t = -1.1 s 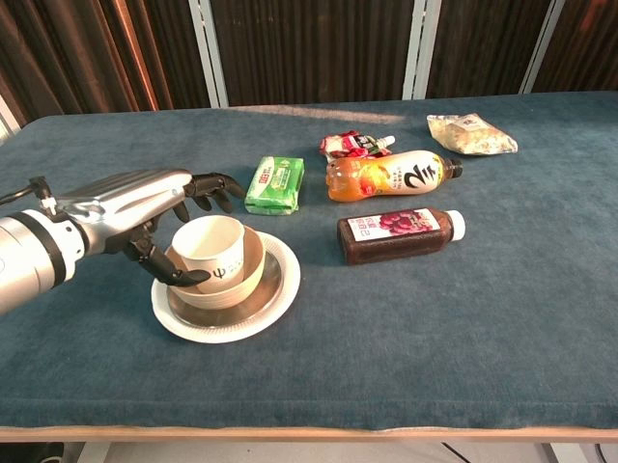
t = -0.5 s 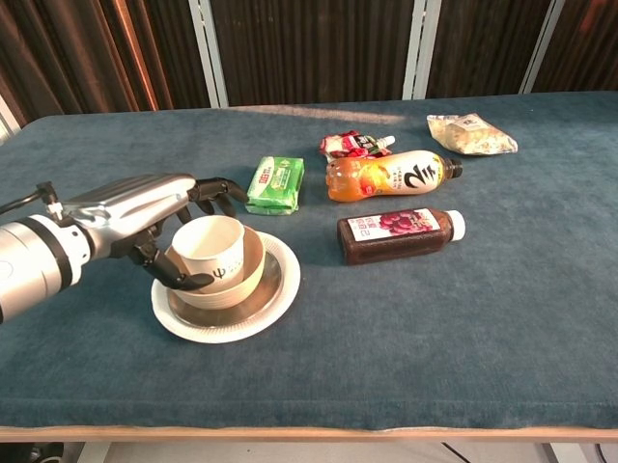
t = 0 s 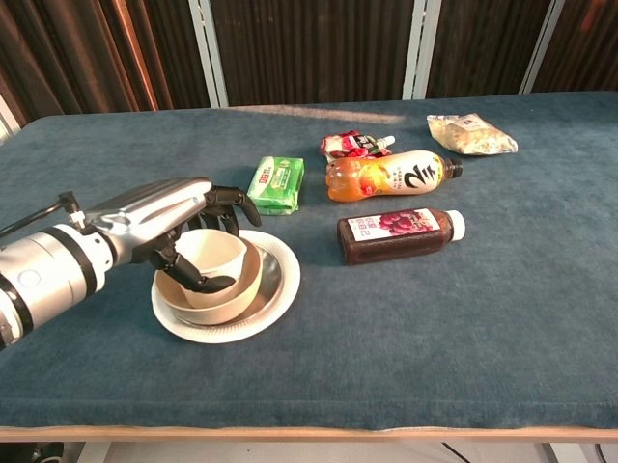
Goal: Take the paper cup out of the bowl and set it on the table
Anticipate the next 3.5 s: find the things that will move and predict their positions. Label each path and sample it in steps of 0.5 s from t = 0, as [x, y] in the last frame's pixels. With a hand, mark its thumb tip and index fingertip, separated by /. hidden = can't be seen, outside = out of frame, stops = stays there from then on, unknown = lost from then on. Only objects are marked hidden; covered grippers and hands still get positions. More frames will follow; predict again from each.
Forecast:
white paper cup: [210, 268] [200, 262] [169, 221] [83, 213] [35, 244] [36, 254] [30, 255] [29, 256]
left robot hand: [234, 281]/[259, 224] [228, 269]/[251, 213] [197, 227]/[223, 164] [114, 216]/[139, 161] [66, 245]/[87, 198] [66, 258]/[94, 191] [39, 232]/[72, 140] outside

